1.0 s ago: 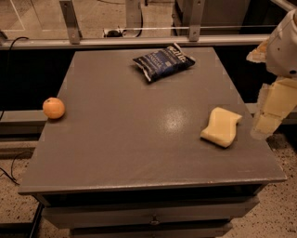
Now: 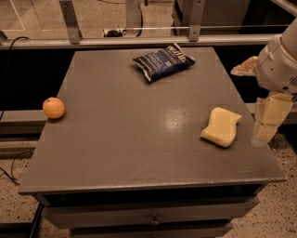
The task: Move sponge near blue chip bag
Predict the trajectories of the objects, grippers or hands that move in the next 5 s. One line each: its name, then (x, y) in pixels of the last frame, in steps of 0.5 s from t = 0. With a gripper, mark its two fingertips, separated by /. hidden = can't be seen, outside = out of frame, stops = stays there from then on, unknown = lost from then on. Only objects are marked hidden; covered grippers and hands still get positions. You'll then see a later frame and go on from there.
yellow sponge: (221, 127) (221, 127) (221, 127) (222, 128) (223, 131) (220, 120) (223, 107) (221, 101) (215, 90) (209, 82) (203, 76)
robot gripper: (232, 72)/(258, 144) (218, 83)/(257, 147) (209, 92)/(255, 149) (205, 102)/(248, 151) (207, 116)/(237, 149) (207, 110)/(229, 136) (216, 96)/(233, 123) (214, 90)/(230, 117) (210, 79)/(221, 104) (206, 73)/(213, 95) (201, 66)/(206, 87)

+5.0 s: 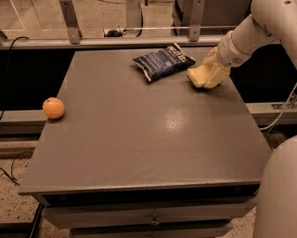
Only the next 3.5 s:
yellow sponge: (203, 76) (199, 72) (196, 71) (196, 73) (195, 76) stops
robot gripper: (201, 66)/(206, 87) (197, 61)/(200, 83) (194, 60)/(198, 83) (194, 50)/(200, 86) (194, 40)/(202, 90) (218, 37)/(222, 91) (242, 34)/(242, 93) (258, 33)/(255, 94)

